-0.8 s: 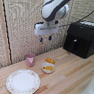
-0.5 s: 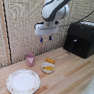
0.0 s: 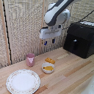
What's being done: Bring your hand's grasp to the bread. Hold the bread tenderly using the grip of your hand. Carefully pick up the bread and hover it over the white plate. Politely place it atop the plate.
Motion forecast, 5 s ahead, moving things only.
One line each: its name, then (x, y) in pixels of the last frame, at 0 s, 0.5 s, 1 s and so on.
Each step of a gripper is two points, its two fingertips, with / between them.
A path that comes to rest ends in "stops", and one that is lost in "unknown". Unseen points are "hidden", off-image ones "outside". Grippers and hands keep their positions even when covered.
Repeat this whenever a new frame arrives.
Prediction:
golden bread piece: (50, 61) (50, 61) (50, 61) (50, 61) (50, 61) (51, 57) (50, 50) (47, 47) (39, 53) (34, 62) (29, 70)
gripper: (53, 43)/(46, 44) (53, 48)/(47, 50) (54, 54)/(48, 55) (54, 59)/(48, 61) (53, 60)/(48, 62) (53, 58)/(49, 59) (52, 48)/(48, 49) (48, 46)/(44, 47) (41, 51)/(36, 53) (32, 61)/(26, 64) (26, 74)/(19, 77)

